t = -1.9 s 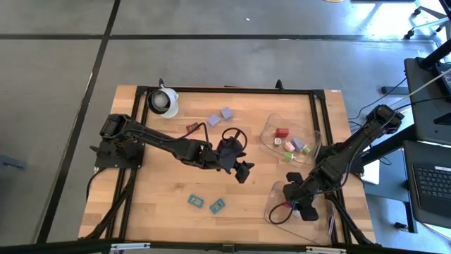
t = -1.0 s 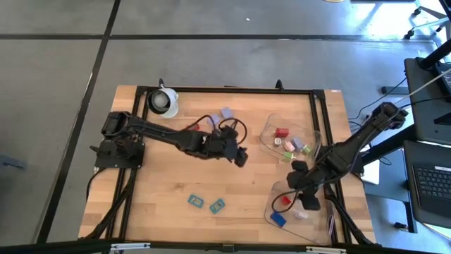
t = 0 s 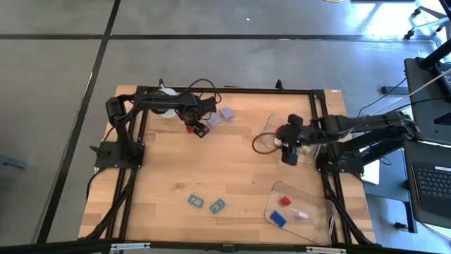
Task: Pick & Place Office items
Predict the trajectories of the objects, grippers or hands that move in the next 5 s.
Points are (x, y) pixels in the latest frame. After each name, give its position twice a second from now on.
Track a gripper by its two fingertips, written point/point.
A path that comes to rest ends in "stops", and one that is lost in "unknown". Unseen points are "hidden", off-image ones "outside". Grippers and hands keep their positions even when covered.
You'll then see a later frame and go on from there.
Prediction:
red rectangular block: (192, 128) (192, 128) (201, 127) (223, 127) (248, 126) (249, 131) (250, 134) (251, 135) (252, 135) (259, 147) (272, 167)
robot's left gripper: (189, 122)/(196, 130) (186, 126)/(193, 134) (193, 130)/(196, 135) (230, 128)/(232, 134) (247, 127)/(248, 134) (250, 130)/(250, 139) (251, 134)/(251, 142) (251, 136)/(251, 145) (251, 136)/(251, 145) (251, 135)/(251, 148) (248, 137)/(249, 150)
robot's right gripper: (277, 148)/(279, 137) (273, 137)/(276, 127) (258, 126)/(263, 118) (256, 123)/(262, 118) (252, 135)/(255, 125) (248, 138)/(251, 124) (239, 144)/(240, 128) (239, 142)/(240, 132) (239, 141)/(240, 133) (240, 142)/(241, 135) (260, 158)/(261, 153)

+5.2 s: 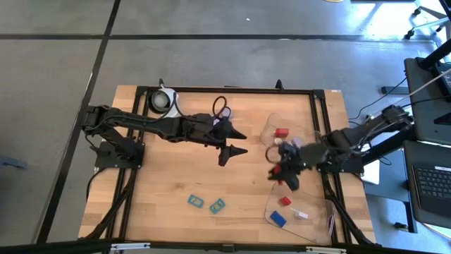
red rectangular block: (278, 175) (285, 204) hidden hidden hidden hidden (290, 220) stops
teal block: (196, 201) (196, 201) (196, 201) (196, 201) (196, 201) (196, 201) (196, 201) (196, 201) (200, 200) (218, 188) (243, 163)
robot's left gripper: (247, 139)/(248, 151) (243, 141)/(244, 153) (243, 141)/(244, 153) (243, 142)/(244, 154) (241, 143)/(243, 155) (198, 159)/(201, 170) (194, 193)/(189, 205) (196, 192)/(191, 204) (194, 195)/(192, 203) (215, 189)/(215, 196) (240, 155)/(243, 164)
robot's right gripper: (268, 177)/(268, 172) (280, 216)/(282, 211) (281, 222)/(285, 217) (281, 219)/(285, 214) (280, 223)/(288, 212) (282, 218)/(290, 208) (289, 214)/(293, 201) (287, 212)/(291, 199) (286, 210)/(289, 197) (285, 210)/(289, 197) (280, 199)/(284, 189)

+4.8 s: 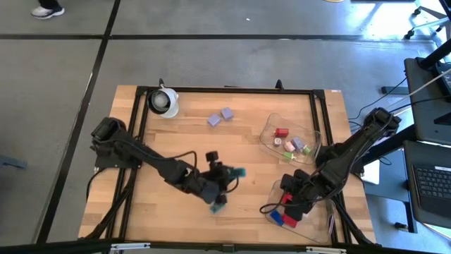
teal block: (237, 173) (250, 148) (251, 145) (253, 156) (253, 162) (255, 165) (257, 162) (258, 162) (264, 165) (269, 169) (285, 200)
robot's left gripper: (233, 169)/(235, 177) (246, 145)/(250, 153) (247, 142)/(251, 151) (249, 152)/(253, 162) (249, 158)/(253, 168) (252, 163)/(255, 172) (254, 159)/(257, 169) (255, 158)/(258, 168) (255, 158)/(259, 171) (252, 159)/(257, 175) (246, 165)/(251, 180)
robot's right gripper: (283, 206)/(287, 194) (272, 184)/(277, 175) (264, 175)/(268, 165) (262, 173)/(265, 161) (262, 172)/(263, 153) (255, 171)/(254, 151) (254, 171)/(252, 153) (254, 166)/(253, 156) (253, 166)/(253, 156) (261, 166)/(260, 158) (278, 202)/(278, 196)

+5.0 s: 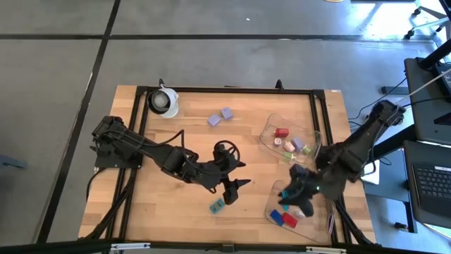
teal block: (285, 200) (288, 212) hidden hidden hidden (290, 211) stops
robot's left gripper: (246, 165)/(251, 180) (246, 165)/(251, 179) (246, 165)/(251, 178) (245, 166)/(251, 179) (245, 171)/(250, 185) (219, 177)/(225, 189) (213, 193)/(220, 206) (211, 197)/(218, 209) (214, 199)/(221, 212) (215, 205)/(218, 211) (216, 205)/(219, 211)
robot's right gripper: (278, 202)/(278, 196) (287, 217)/(290, 211) (285, 214)/(289, 208) (285, 212)/(289, 205) (286, 217)/(293, 206) (283, 207)/(289, 196) (282, 199)/(286, 188) stops

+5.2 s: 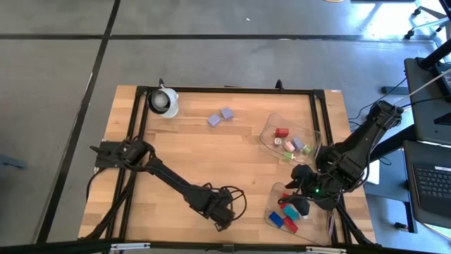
teal block: hidden hidden (251, 170) (254, 169) (254, 175) (256, 172) (257, 171) (258, 171) (258, 172) (259, 173) (274, 197)
robot's left gripper: (219, 204)/(221, 210) (240, 189)/(243, 195) (250, 167)/(254, 174) (254, 167)/(256, 176) (253, 173)/(255, 182) (255, 170)/(257, 180) (256, 169)/(258, 178) (257, 167)/(259, 177) (258, 166)/(260, 180) (254, 164)/(259, 182) (244, 162)/(251, 178)
robot's right gripper: (282, 200)/(286, 188) (279, 197)/(283, 185) (272, 195)/(273, 180) (267, 187)/(266, 168) (263, 186)/(260, 165) (260, 182)/(256, 159) (255, 180)/(251, 158) (255, 180)/(252, 166) (255, 178)/(252, 168) (254, 180)/(251, 170) (273, 204)/(271, 197)

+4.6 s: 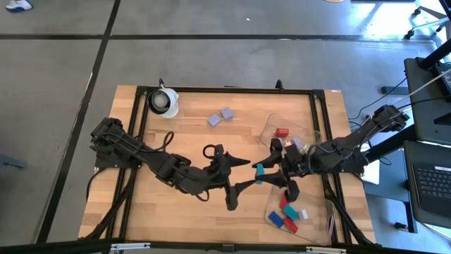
teal block: (259, 174) (278, 203) (291, 219) (291, 215) (282, 207) (278, 203) stops
robot's left gripper: (251, 162)/(257, 179) (243, 163)/(250, 178) (242, 163)/(248, 179) (240, 169)/(246, 185) (240, 169)/(246, 185) (240, 169)/(246, 185) (237, 152)/(246, 166) (217, 129)/(225, 140) (207, 114)/(215, 121) (212, 115)/(221, 123) (211, 119)/(219, 127)
robot's right gripper: (256, 179)/(253, 170) (279, 214)/(277, 207) (295, 221)/(296, 213) (286, 212)/(289, 205) (281, 208)/(285, 202) (279, 208)/(285, 199) (277, 211)/(284, 198) (272, 170)/(281, 159) (268, 146)/(279, 138) (268, 140)/(279, 131) (267, 136)/(278, 127)

